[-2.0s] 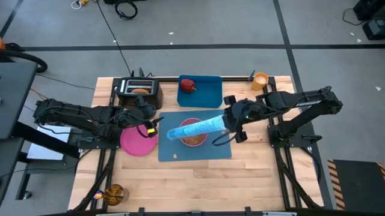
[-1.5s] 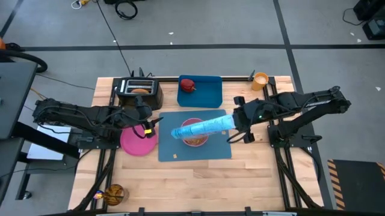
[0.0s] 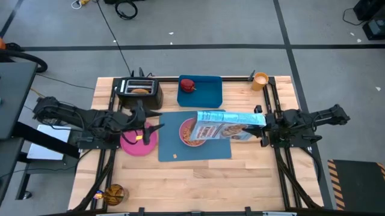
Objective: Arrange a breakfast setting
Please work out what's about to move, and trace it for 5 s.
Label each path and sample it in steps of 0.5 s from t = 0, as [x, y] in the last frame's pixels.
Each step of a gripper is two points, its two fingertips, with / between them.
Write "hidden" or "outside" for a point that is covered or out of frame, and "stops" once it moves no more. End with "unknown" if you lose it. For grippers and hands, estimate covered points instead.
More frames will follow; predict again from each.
light blue cereal box: [229, 126] [240, 116] [243, 111] [239, 109] [234, 108] [229, 109] [228, 129] [232, 152] [244, 131] [251, 117] [253, 112]
robot's left gripper: [163, 114]/[165, 124] [169, 116]/[172, 126] [202, 108]/[203, 122] [224, 103]/[225, 118] [224, 106]/[223, 112] [220, 107]/[220, 108] [206, 110]/[206, 110] [216, 149]/[216, 149] [229, 135]/[229, 136] [239, 113]/[239, 114] [243, 111]/[243, 112]
robot's right gripper: [242, 129]/[241, 123] [255, 121]/[254, 114] [258, 120]/[258, 112] [255, 118]/[254, 111] [247, 118]/[247, 107] [238, 126]/[237, 109] [241, 125]/[242, 110] [246, 107]/[250, 93] [259, 91]/[265, 76] [258, 92]/[262, 76] [255, 96]/[257, 79]

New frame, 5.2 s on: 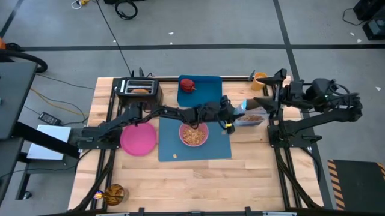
robot's left gripper: [244, 112]/[244, 114] [242, 109]/[243, 117] [231, 109]/[233, 120] [210, 118]/[212, 129] [181, 151]/[183, 162] [175, 154]/[177, 163] [175, 155]/[176, 162] [176, 159]/[177, 165] stops
robot's right gripper: [253, 98]/[255, 80] [247, 100]/[249, 82] [249, 99]/[251, 81] [248, 101]/[250, 83] [237, 126]/[235, 107] [240, 139]/[236, 120] [236, 139]/[233, 121] stops

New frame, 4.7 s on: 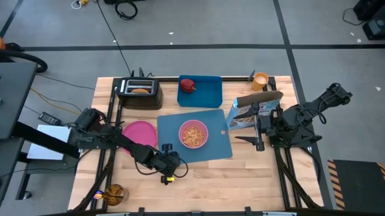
robot's left gripper: [177, 162]/[177, 167] [176, 160]/[177, 167] [177, 161]/[177, 167] [178, 163]/[178, 170] [180, 160]/[179, 168] [180, 161]/[179, 166] [181, 162]/[180, 167] [181, 163]/[181, 168] [181, 164]/[181, 170] [181, 166]/[181, 169] [182, 170]/[183, 176]

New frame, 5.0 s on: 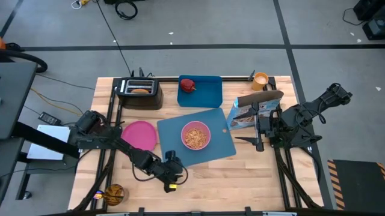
robot's left gripper: [182, 170]/[183, 176] [177, 169]/[178, 175] [181, 165]/[182, 170] [185, 167]/[186, 174] [183, 167]/[183, 172] [184, 168]/[184, 172] [186, 167]/[186, 170] [195, 153]/[195, 157] [197, 132]/[198, 136] [194, 127]/[195, 136] [163, 123]/[164, 130]
robot's right gripper: [235, 137]/[233, 119] [235, 138]/[233, 120] [235, 139]/[233, 121] [236, 141]/[233, 123] [236, 141]/[233, 123] [236, 141]/[233, 123] [236, 141]/[233, 123] [236, 142]/[233, 124] [236, 142]/[233, 125] [233, 136]/[231, 118] [220, 125]/[220, 107]

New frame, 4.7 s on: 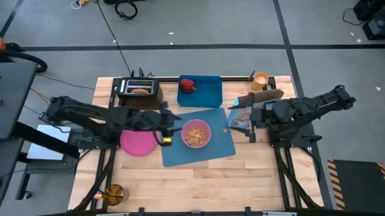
pink bowl of cereal: [196, 134] [196, 134] [196, 134] [196, 134] [196, 134] [197, 134] [200, 132] [203, 129] stops
pink plate: [139, 138] [139, 138] [139, 138] [140, 138] [142, 133] [152, 136] [163, 141] [175, 145] [178, 146] stops
robot's left gripper: [183, 120]/[184, 128] [154, 137]/[155, 144] [149, 146]/[151, 153] [152, 144]/[155, 150] [152, 146]/[153, 149] [156, 150]/[156, 150] [164, 162]/[164, 162] [173, 164]/[173, 164] [177, 163]/[177, 165] [177, 154]/[176, 160] [180, 147]/[180, 153]
robot's right gripper: [228, 128]/[228, 109] [216, 122]/[216, 104] [213, 122]/[213, 105] [211, 135]/[209, 119] [210, 134]/[208, 119] [213, 132]/[211, 116] [213, 132]/[210, 117] [213, 135]/[210, 119] [225, 147]/[222, 133] [233, 158]/[232, 144] [228, 158]/[230, 145]

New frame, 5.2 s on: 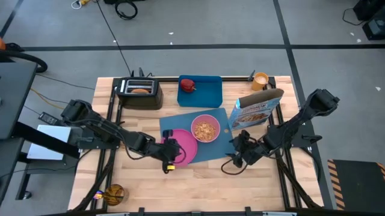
pink bowl of cereal: [206, 128] [205, 131] [205, 133] [205, 134] [204, 134] [203, 135] [202, 135] [199, 134] stops
pink plate: [179, 146] [177, 146] [175, 146] [175, 147] [174, 148] [174, 150] [174, 151] [172, 151] stops
robot's left gripper: [181, 147]/[182, 153] [180, 136]/[180, 142] [178, 118]/[180, 124] [179, 113]/[180, 118] [172, 117]/[174, 122] [171, 119]/[173, 123] [174, 116]/[176, 121] [177, 116]/[179, 120] [173, 115]/[175, 120] [170, 135]/[171, 141] [164, 113]/[165, 119]
robot's right gripper: [225, 154]/[230, 142] [222, 158]/[227, 147] [223, 161]/[227, 149] [223, 158]/[226, 146] [222, 157]/[225, 145] [222, 159]/[224, 146] [213, 153]/[218, 141] [206, 146]/[212, 135] [209, 152]/[213, 139] [214, 152]/[217, 139] [220, 155]/[220, 140]

